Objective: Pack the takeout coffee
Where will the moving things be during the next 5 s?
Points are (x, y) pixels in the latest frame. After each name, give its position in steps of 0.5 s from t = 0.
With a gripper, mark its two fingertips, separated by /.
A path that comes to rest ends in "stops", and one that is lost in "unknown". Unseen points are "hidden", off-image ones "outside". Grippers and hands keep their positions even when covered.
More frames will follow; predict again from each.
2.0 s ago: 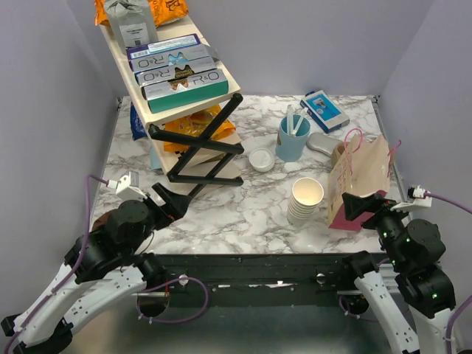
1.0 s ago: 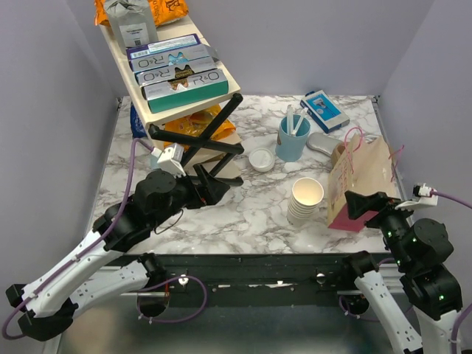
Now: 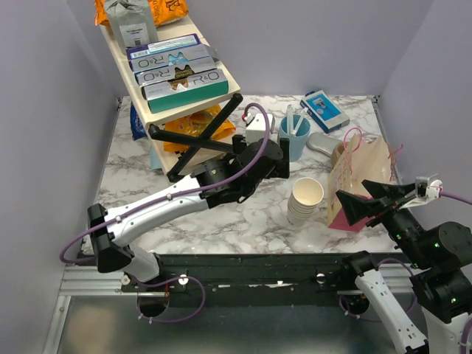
beige folding shelf rack with groceries: (179, 107) (179, 107) (176, 108) (138, 110) (105, 117) (97, 116) stops
robot's left gripper: (256, 156)/(285, 159) (251, 139)/(279, 143) (235, 132)/(262, 134) (186, 148)/(213, 145) (138, 167)/(162, 152) (127, 169)/(150, 152) (161, 167)/(184, 156) (202, 175)/(225, 173) (221, 186)/(243, 188) (220, 193)/(242, 196) (219, 196)/(241, 198)
robot's right gripper: (339, 189)/(363, 180) (332, 190)/(355, 180) (330, 190)/(353, 180) (328, 189)/(351, 180) (326, 189)/(348, 180) (326, 187)/(349, 179) (337, 182)/(361, 176) (332, 175)/(357, 173) (318, 177)/(340, 170) (308, 176)/(328, 173) (313, 186)/(322, 185)

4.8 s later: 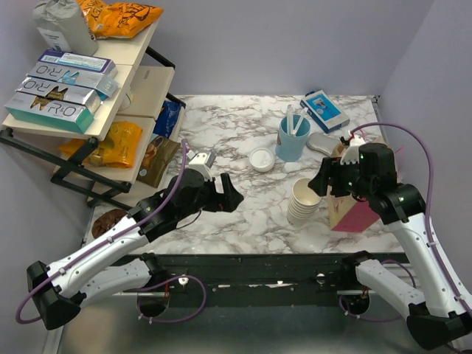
white paper cup: (307, 195) (307, 195) (309, 190) (311, 180) (314, 168) (296, 162) (254, 181) (220, 196) stops
robot's left gripper: (220, 194)/(242, 196) (218, 197)/(240, 199) (218, 198)/(240, 200) (238, 195)/(258, 195) (267, 187)/(286, 187) (216, 182)/(237, 178) (174, 205)/(195, 196) (179, 209)/(201, 200) (181, 209)/(203, 200) (201, 202)/(224, 198) (208, 200)/(231, 197)
robot's right gripper: (310, 184)/(327, 182) (316, 186)/(320, 185) (322, 181)/(322, 181) (322, 178)/(322, 178) (331, 165)/(331, 165) (303, 154)/(303, 154) (238, 175)/(238, 175) (228, 186)/(229, 185) (226, 183)/(241, 177) (269, 170)/(295, 166) (248, 154)/(274, 148)

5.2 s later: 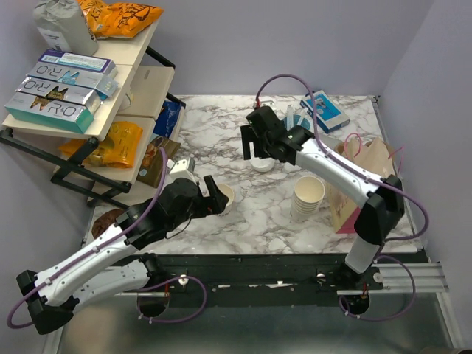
translucent plastic cup lid: (262, 159) (262, 159) (262, 159) (262, 159) (262, 154) (262, 146) (253, 162) (243, 180) (235, 194) (235, 195) (220, 190)
robot's left gripper: (204, 201)/(227, 198) (199, 201)/(223, 198) (199, 202)/(223, 198) (199, 202)/(223, 198) (199, 201)/(223, 198) (198, 201)/(222, 197) (198, 200)/(222, 196) (211, 196)/(231, 192) (229, 197)/(232, 196) (231, 198)/(232, 197) (214, 196)/(214, 195)
robot's right gripper: (248, 152)/(272, 148) (268, 157)/(279, 157) (271, 155)/(276, 155) (272, 155)/(274, 155) (274, 156)/(274, 156) (275, 144)/(275, 144) (271, 146)/(271, 146) (250, 175)/(250, 175) (247, 183)/(247, 183) (245, 190)/(254, 178) (253, 211)/(259, 182)

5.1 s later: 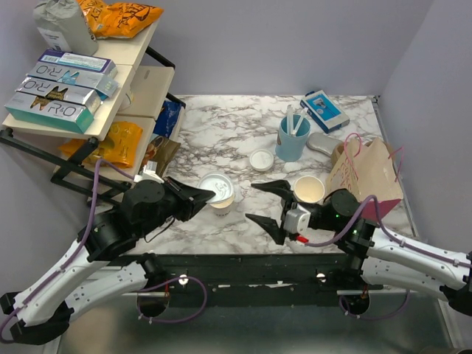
translucent plastic cup lid: (216, 188) (220, 190) (220, 189) (228, 196) (228, 190) (220, 190) (222, 186) (223, 185) (224, 190) stops
robot's left gripper: (213, 194)/(214, 193) (218, 195)/(219, 194) (214, 199)/(220, 185) (217, 194)/(234, 184) (200, 198)/(218, 193) (188, 217)/(208, 207) (191, 206)/(209, 194) (197, 204)/(212, 191) (201, 202)/(215, 190) stops
robot's right gripper: (246, 214)/(251, 186) (225, 203)/(227, 187) (224, 198)/(224, 197) (226, 208)/(227, 207) (236, 194)/(236, 193) (221, 187)/(221, 187) (220, 183)/(220, 183) (223, 181)/(223, 181) (224, 186)/(227, 186) (228, 188)/(232, 188) (229, 186)/(235, 186)

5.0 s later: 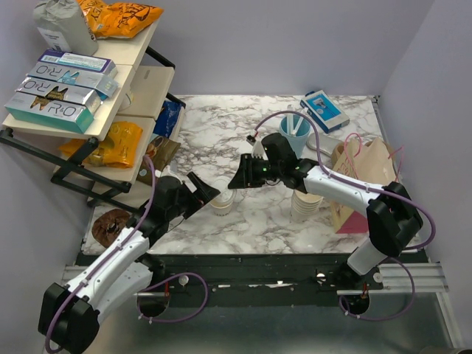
robot's right gripper: (229, 186)/(235, 186) (230, 189)/(236, 188) (228, 192)/(236, 191) (226, 194)/(233, 193) (225, 196)/(235, 194) (227, 196)/(237, 193) (228, 195)/(236, 193) (228, 194)/(235, 192) (230, 192)/(236, 191) (228, 186)/(240, 182) (229, 193)/(242, 190)

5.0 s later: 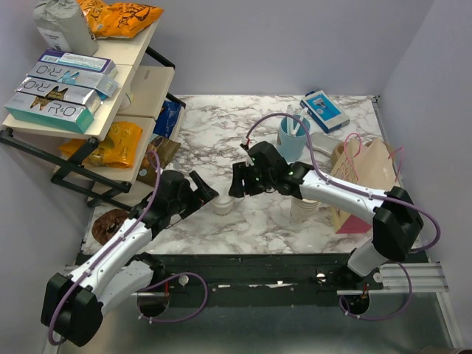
robot's left gripper: (200, 205)/(217, 193) (207, 199)/(218, 191) (212, 195)/(216, 192) (209, 197)/(216, 192) (204, 203)/(216, 193) (199, 199)/(216, 187) (201, 199)/(218, 188) (207, 197)/(218, 190) (208, 195)/(216, 190) (203, 207)/(217, 196) (200, 209)/(216, 198)
robot's right gripper: (229, 193)/(242, 190) (227, 196)/(236, 194) (226, 196)/(235, 193) (227, 195)/(236, 193) (226, 194)/(237, 191) (220, 181)/(237, 178) (226, 191)/(240, 188) (225, 192)/(232, 190) (226, 188)/(232, 187) (223, 184)/(229, 181) (218, 188)/(230, 178)

